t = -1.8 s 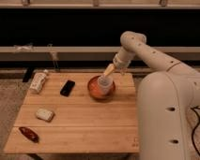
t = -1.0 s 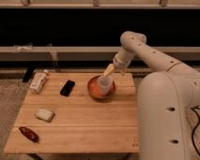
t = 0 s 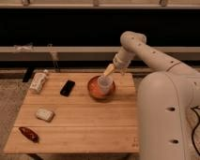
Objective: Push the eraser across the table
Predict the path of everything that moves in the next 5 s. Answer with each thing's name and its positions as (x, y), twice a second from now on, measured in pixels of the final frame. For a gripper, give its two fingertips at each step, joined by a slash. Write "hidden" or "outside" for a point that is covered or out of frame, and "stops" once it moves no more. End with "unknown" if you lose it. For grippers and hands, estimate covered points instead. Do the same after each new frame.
robot's right gripper: (104, 77)/(120, 75) (104, 77)/(120, 75) (99, 75)/(114, 72) (88, 72)/(102, 67) (83, 72)/(88, 70) (77, 74)/(78, 74) (72, 78)/(73, 77) (71, 77)/(71, 77) (69, 78)/(70, 77) (66, 81)/(67, 80) (64, 85)/(65, 84)

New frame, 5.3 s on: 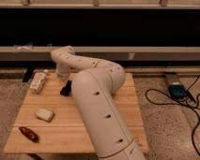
robot's right gripper: (62, 87)/(62, 86) (62, 86)/(63, 84) (59, 90)/(65, 81) (58, 92)/(66, 79) (58, 92)/(66, 79) (58, 92)/(66, 79) (58, 92)/(66, 79) (57, 90)/(60, 82) (55, 87)/(55, 86) (55, 89)/(55, 89) (57, 91)/(58, 90)

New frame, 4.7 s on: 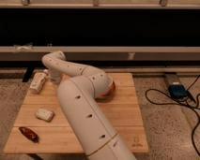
robot's right gripper: (56, 90)/(56, 89) (59, 91)/(59, 90) (62, 92)/(63, 91) (65, 92)/(65, 91) (65, 90)/(65, 89) (65, 88)/(66, 87) (69, 81)/(70, 80) (70, 77)/(70, 77) (69, 78)/(69, 78) (70, 80)/(70, 79) (71, 82)/(72, 81)

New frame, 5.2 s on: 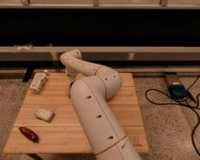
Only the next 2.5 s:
black eraser: (74, 91) (74, 95) (75, 98) stops
robot's right gripper: (71, 82)/(72, 82) (70, 87)/(71, 86) (71, 90)/(71, 89) stops

